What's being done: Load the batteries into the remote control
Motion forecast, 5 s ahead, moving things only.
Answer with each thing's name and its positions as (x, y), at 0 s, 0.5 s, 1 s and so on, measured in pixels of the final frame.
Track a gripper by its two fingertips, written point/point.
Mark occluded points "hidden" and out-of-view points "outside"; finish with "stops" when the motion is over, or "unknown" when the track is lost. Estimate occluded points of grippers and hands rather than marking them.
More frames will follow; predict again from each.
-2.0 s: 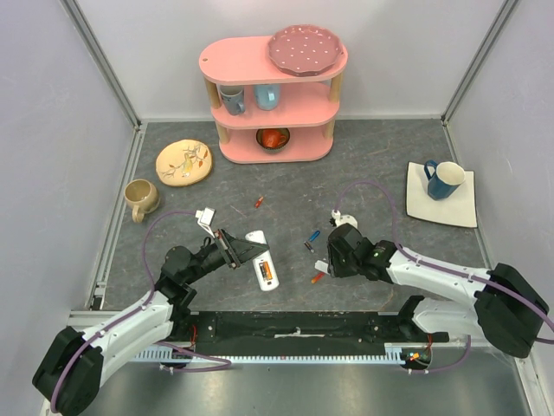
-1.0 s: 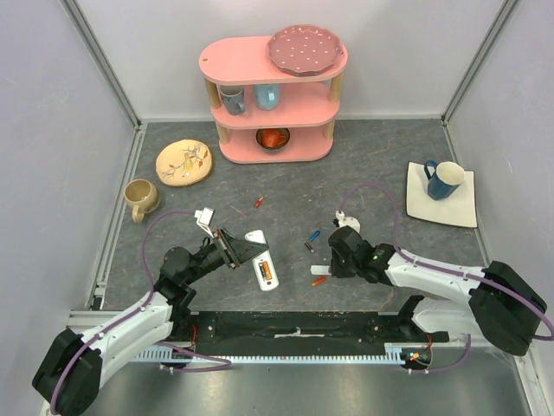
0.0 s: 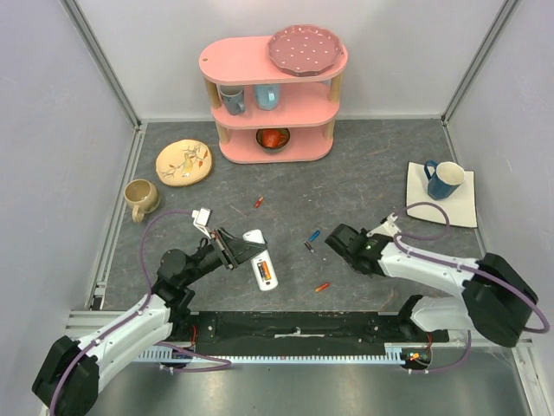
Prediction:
robot's right gripper: (350, 252)/(350, 252) (348, 250)/(355, 258) (335, 226)/(353, 225) (338, 241)/(349, 238) (341, 244)/(352, 241) (343, 244)/(355, 241) (342, 244)/(351, 242) (341, 244)/(347, 243) (338, 244)/(347, 242) stops

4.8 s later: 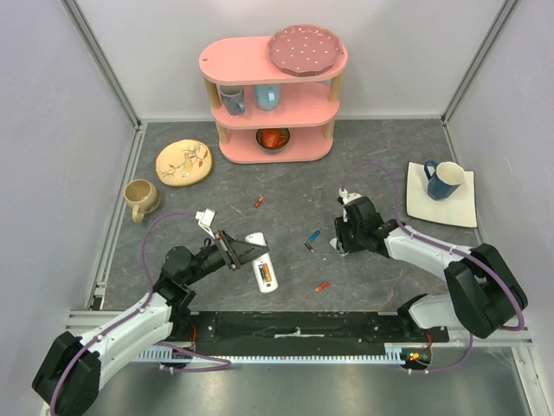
white battery cover: (339, 247) (339, 247) (338, 247) (336, 248) (335, 247) (358, 239) (369, 236) (366, 237) (364, 237) stops
robot's right gripper: (337, 247)/(347, 245) (337, 247)/(347, 245) (334, 246)/(343, 243) (335, 245)/(339, 244) (337, 244)/(337, 244) (362, 224)/(362, 224) (373, 233)/(373, 233) (361, 236)/(362, 235) (340, 227)/(361, 222) (349, 242)/(368, 240) (349, 240)/(367, 238)

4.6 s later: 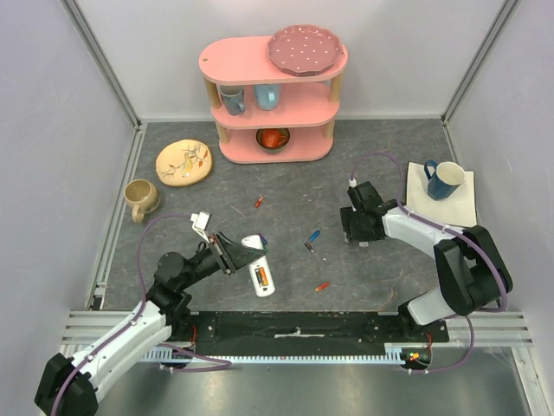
white remote control: (258, 265) (258, 265) (258, 265) (259, 265) (260, 264) (259, 263) (259, 263) (261, 264) (266, 259) (267, 251) (264, 249)
white battery cover: (363, 237) (361, 237) (359, 237) (357, 236) (356, 236) (354, 237) (352, 237) (346, 237) (323, 231) (296, 247) hidden
robot's left gripper: (264, 250)/(264, 251) (264, 250)/(264, 251) (264, 250)/(264, 251) (265, 250)/(265, 250) (266, 249)/(266, 249) (265, 248)/(266, 249) (265, 249)/(265, 249) (267, 250)/(267, 250) (270, 245)/(272, 244) (272, 236)/(273, 235) (266, 231)/(267, 230)
robot's right gripper: (348, 241)/(367, 239) (349, 239)/(367, 238) (354, 237)/(364, 236) (350, 235)/(361, 235) (347, 237)/(360, 236) (348, 241)/(361, 240) (349, 241)/(356, 241) (351, 250)/(357, 249) (326, 237)/(332, 235) (293, 259)/(299, 255) (276, 265)/(282, 261)

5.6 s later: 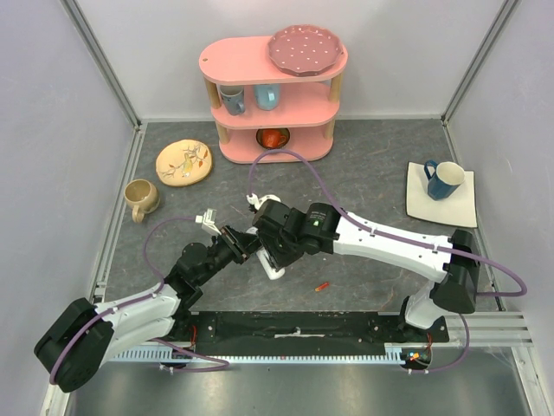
robot's right gripper: (274, 263)/(280, 259) (274, 264)/(281, 260) (273, 264)/(279, 260) (273, 264)/(279, 260) (273, 265)/(279, 261) (272, 266)/(278, 262) (272, 266)/(278, 262) (270, 268)/(282, 260) (265, 266)/(283, 254) (286, 259)/(306, 250) (279, 265)/(290, 257)

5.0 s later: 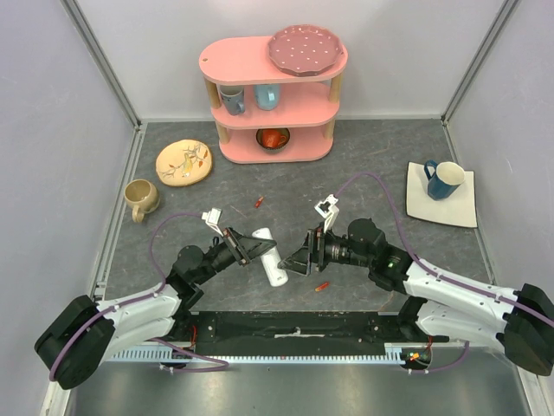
white remote control: (270, 257) (270, 257) (270, 257) (271, 257) (270, 259) (269, 258) (270, 258) (287, 250) (336, 223) (368, 208) (367, 212)
robot's left gripper: (274, 242)/(275, 241) (275, 242)/(275, 242) (275, 242)/(276, 242) (275, 242)/(276, 242) (276, 244)/(276, 243) (275, 243)/(276, 242) (276, 243)/(276, 243) (277, 240)/(278, 240) (250, 231)/(260, 227) (242, 245)/(255, 241) (242, 250)/(256, 247)
robot's right gripper: (279, 265)/(290, 257) (276, 270)/(283, 263) (275, 270)/(278, 267) (273, 273)/(278, 269) (272, 279)/(275, 276) (271, 270)/(277, 267) (268, 267)/(270, 265) (274, 270)/(275, 268) (325, 212)/(332, 209) (380, 213)/(386, 211) (370, 216)/(375, 214)

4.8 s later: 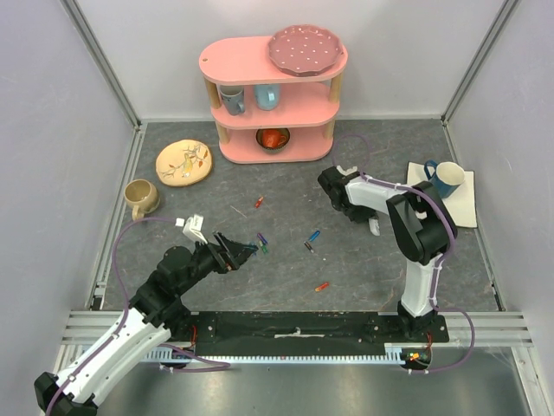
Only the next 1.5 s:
robot's right gripper: (372, 219)/(377, 217) (366, 217)/(376, 214) (348, 215)/(366, 211) (342, 219)/(364, 217)

